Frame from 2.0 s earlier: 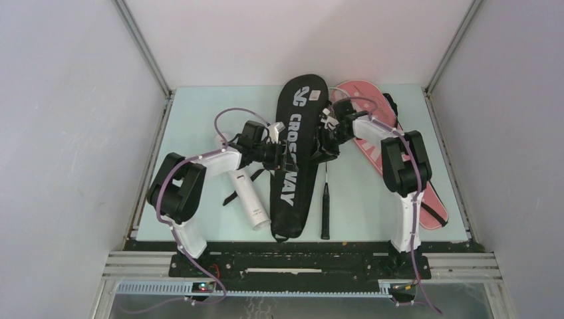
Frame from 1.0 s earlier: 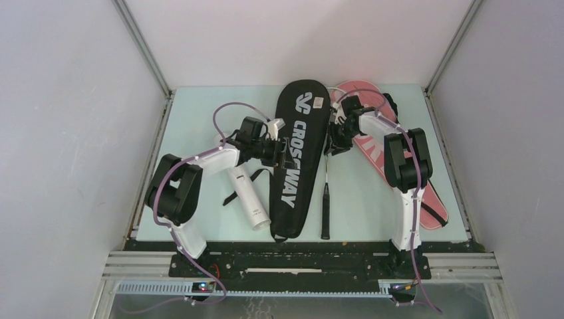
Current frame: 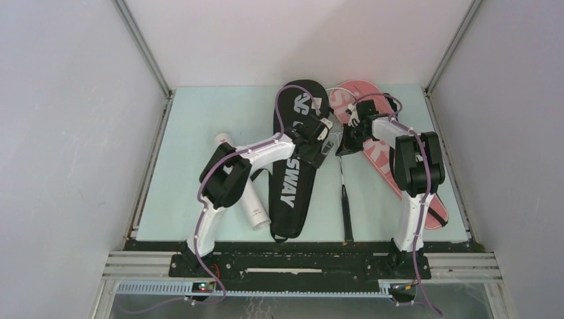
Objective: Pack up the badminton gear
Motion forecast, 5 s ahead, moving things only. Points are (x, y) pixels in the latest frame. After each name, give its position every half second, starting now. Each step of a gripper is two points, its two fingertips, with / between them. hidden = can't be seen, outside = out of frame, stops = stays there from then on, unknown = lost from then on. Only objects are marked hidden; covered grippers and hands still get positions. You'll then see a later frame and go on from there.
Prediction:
badminton racket: (340, 156) (341, 156) (351, 159) (359, 165) (359, 177) (349, 186) (334, 177) (316, 157) (309, 149) stops
robot's left gripper: (300, 151)/(318, 162) (301, 154)/(311, 161) (305, 157)/(305, 157) (299, 144)/(299, 144) (301, 131)/(301, 131) (304, 127)/(304, 127) (307, 136)/(307, 136) (312, 144)/(312, 144) (313, 139)/(313, 139) (313, 143)/(318, 140) (296, 157)/(311, 158)
robot's right gripper: (339, 154)/(339, 154) (341, 154)/(341, 154) (345, 157)/(345, 157) (363, 167)/(363, 167) (358, 184)/(358, 184) (347, 193)/(347, 193) (330, 180)/(330, 180) (310, 151)/(310, 151) (304, 140)/(304, 140) stops

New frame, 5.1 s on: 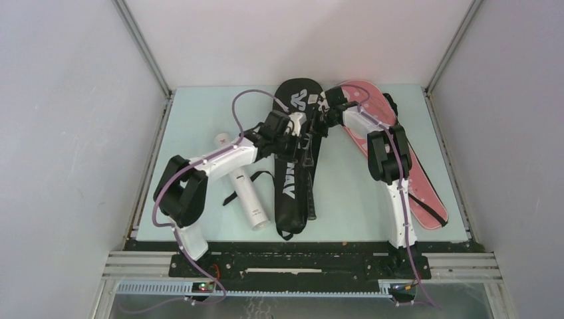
black Crossway racket bag: (296, 151) (295, 151) (298, 150) (301, 149) (303, 149) (304, 149) (304, 151) (311, 154) (317, 155) (315, 157) (313, 158)
badminton racket: (306, 147) (304, 147) (306, 149) (308, 149) (311, 150) (311, 150) (312, 151) (318, 154) (321, 155) (318, 157) (314, 158)
robot's left gripper: (295, 159)/(312, 163) (292, 173)/(303, 177) (301, 172)/(301, 172) (308, 166)/(308, 166) (309, 167)/(309, 167) (308, 170)/(308, 170) (307, 171)/(307, 171) (305, 173)/(312, 173) (298, 159)/(312, 160) (296, 160)/(315, 163) (299, 155)/(313, 158)
robot's right gripper: (303, 137)/(303, 137) (302, 137)/(302, 137) (302, 135)/(305, 137) (316, 135)/(323, 137) (330, 133)/(337, 135) (320, 132)/(327, 134) (324, 134)/(324, 134) (332, 127)/(332, 127) stops

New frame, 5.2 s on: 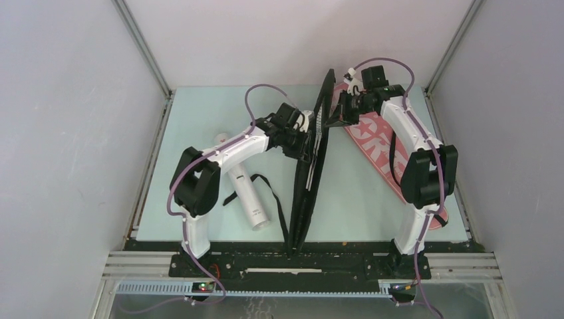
black Crossway racket bag: (312, 159) (308, 159) (308, 158) (307, 157) (306, 155) (306, 152) (291, 145) (276, 155) (262, 169) (277, 174) (300, 164)
robot's left gripper: (306, 160)/(310, 161) (309, 156)/(309, 157) (302, 153)/(315, 158) (298, 150)/(313, 156) (301, 151)/(317, 156) (308, 149)/(308, 149) (298, 137)/(298, 137) (260, 165)/(260, 165) (257, 168)/(257, 168) (259, 168)/(259, 168) (283, 127)/(292, 145)
robot's right gripper: (326, 125)/(326, 125) (326, 124)/(326, 124) (324, 120)/(324, 120) (318, 119)/(318, 119) (317, 116)/(317, 116) (325, 114)/(329, 116) (361, 121)/(373, 113) (363, 162)/(376, 140) (353, 183)/(361, 159) (352, 175)/(353, 172) (356, 177)/(356, 176)

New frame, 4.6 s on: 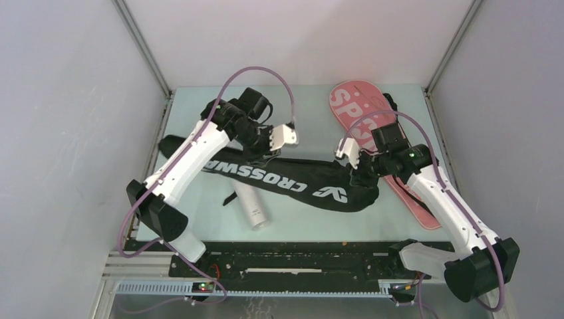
black Crossway racket bag: (284, 175) (306, 160) (304, 158) (304, 158) (304, 157) (304, 157) (305, 157) (310, 162) (316, 168) (329, 163) (346, 156)
white shuttlecock tube: (242, 182) (248, 179) (245, 180) (245, 180) (246, 180) (246, 180) (246, 180) (246, 180) (243, 180) (247, 171) (253, 158)
robot's left gripper: (265, 157)/(265, 166) (293, 130)/(303, 143) (326, 155)/(334, 162) (332, 159)/(341, 163) (333, 156)/(339, 158) (338, 153)/(340, 154) (338, 153)/(338, 153) (313, 145)/(313, 145) (244, 132)/(244, 132) (208, 139)/(208, 139) (189, 122)/(209, 128)
robot's right gripper: (352, 181)/(352, 180) (355, 175)/(355, 174) (352, 171)/(352, 170) (352, 171)/(352, 170) (352, 171)/(353, 170) (352, 171)/(353, 171) (353, 171)/(354, 170) (360, 172)/(360, 171) (370, 172)/(371, 172) (372, 172)/(372, 172) (389, 170)/(390, 169)

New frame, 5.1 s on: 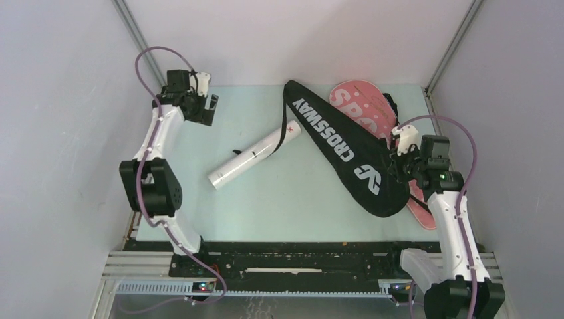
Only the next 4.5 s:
black Crossway racket bag: (351, 153) (356, 152) (360, 151) (366, 150) (346, 154) (344, 163) stops
white shuttlecock tube: (255, 154) (255, 153) (255, 152) (258, 143) (281, 144) stops
robot's left gripper: (189, 115)/(211, 121) (227, 138)/(246, 149) (240, 161)/(256, 169) (255, 160)/(256, 160) (283, 161)/(286, 160) (278, 162)/(294, 159) (241, 129)/(261, 134) (199, 130)/(224, 139) (190, 139)/(218, 149) (187, 138)/(216, 147)
robot's right gripper: (392, 169)/(393, 168) (397, 169)/(398, 169) (399, 170)/(400, 170) (407, 171)/(408, 171) (385, 179)/(386, 179) (382, 184)/(403, 179) (382, 166)/(405, 159) (382, 152)/(406, 143) (379, 155)/(403, 145) (378, 157)/(402, 146)

